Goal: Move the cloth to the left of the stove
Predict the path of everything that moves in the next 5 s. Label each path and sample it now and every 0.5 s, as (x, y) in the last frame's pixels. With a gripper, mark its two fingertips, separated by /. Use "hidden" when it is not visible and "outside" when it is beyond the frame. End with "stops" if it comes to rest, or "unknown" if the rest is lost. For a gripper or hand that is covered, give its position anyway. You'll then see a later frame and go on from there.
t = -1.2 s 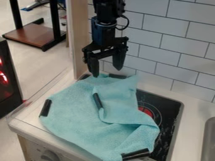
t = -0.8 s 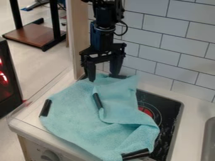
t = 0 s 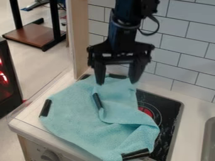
light blue cloth: (100, 116) (100, 116) (100, 116) (100, 116) (100, 117) (100, 117) (100, 116) (98, 113) (92, 105) (91, 105) (90, 105)
black robot gripper: (100, 85)/(133, 83) (107, 110)/(141, 111) (113, 135)/(149, 139) (120, 157)/(156, 160) (127, 160)/(156, 160) (134, 160)/(150, 160) (138, 158)/(145, 160) (136, 143)/(143, 145) (128, 103)/(135, 105) (119, 92)/(125, 94) (112, 94)/(117, 96)

